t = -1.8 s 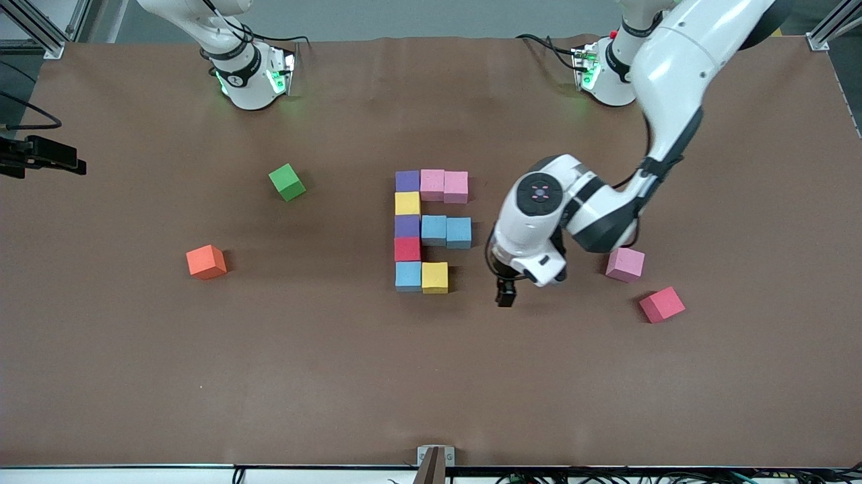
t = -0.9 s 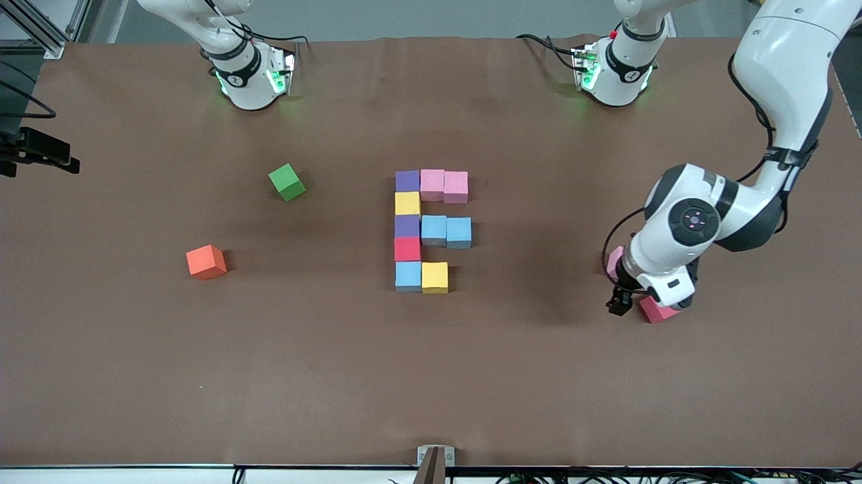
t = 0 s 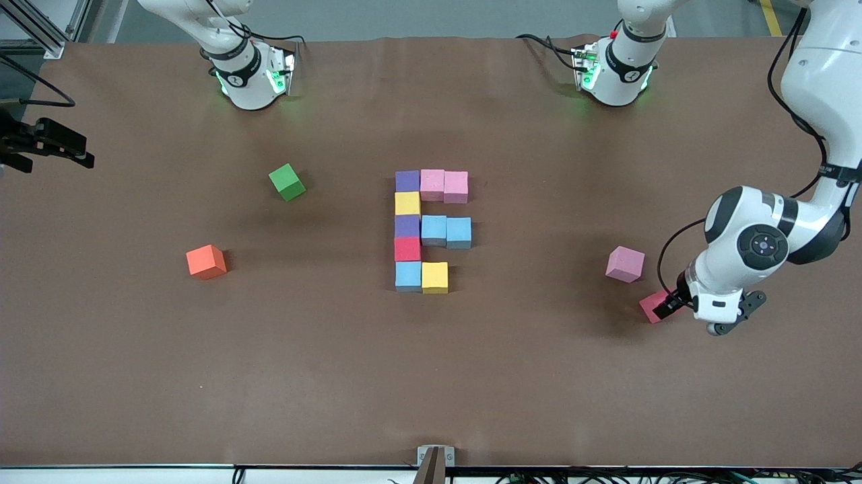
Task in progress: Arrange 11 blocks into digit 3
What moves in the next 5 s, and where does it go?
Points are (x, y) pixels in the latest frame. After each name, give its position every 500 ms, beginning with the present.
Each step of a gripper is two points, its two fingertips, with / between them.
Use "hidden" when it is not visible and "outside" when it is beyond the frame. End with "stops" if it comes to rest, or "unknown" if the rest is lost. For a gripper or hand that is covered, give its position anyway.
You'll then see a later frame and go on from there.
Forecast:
crimson red block: (661, 305) (661, 305) (661, 305) (661, 306) (628, 304) (558, 292) (511, 287) (480, 283) (468, 281) stops
robot's left gripper: (662, 309)/(689, 286) (655, 316)/(683, 295) (653, 314)/(679, 296) (659, 311)/(676, 299) (640, 318)/(647, 297) (560, 300)/(560, 278) (513, 295)/(510, 274) (480, 290)/(479, 269) (474, 289)/(472, 269) stops

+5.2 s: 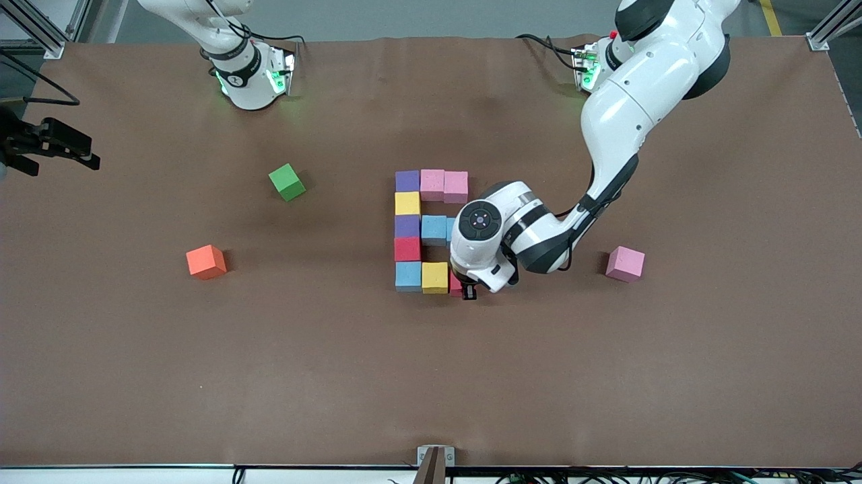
robot's left gripper: (467, 290)/(465, 270) (466, 290)/(464, 270) (466, 291)/(464, 270) (466, 291)/(464, 270) (465, 292)/(464, 270) (467, 302)/(463, 267) (468, 298)/(464, 262) (517, 310)/(523, 272) (571, 313)/(597, 287) (625, 316)/(654, 291) (663, 295)/(701, 273)

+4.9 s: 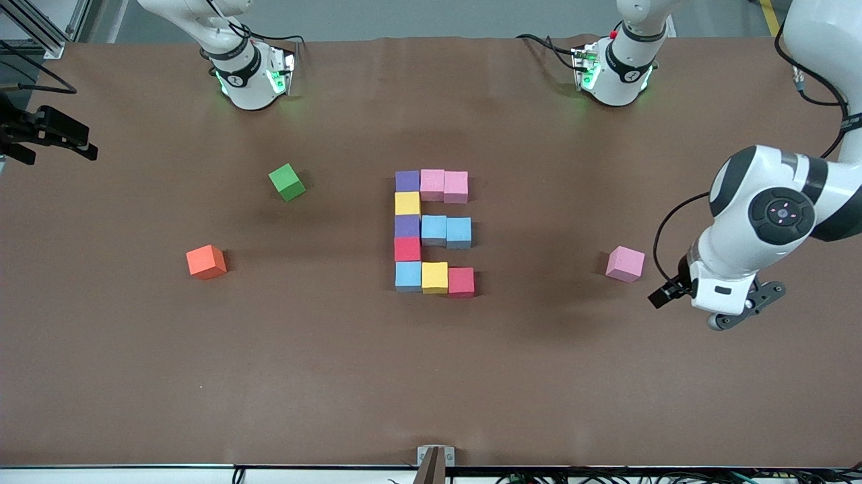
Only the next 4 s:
robot's left gripper: (661, 299)/(697, 276) (705, 272)/(749, 256) (771, 223)/(822, 215) (768, 214)/(824, 208) (744, 216)/(801, 213) (751, 217)/(808, 212) (755, 215)/(813, 211) (770, 192)/(832, 189) (763, 181)/(823, 177)

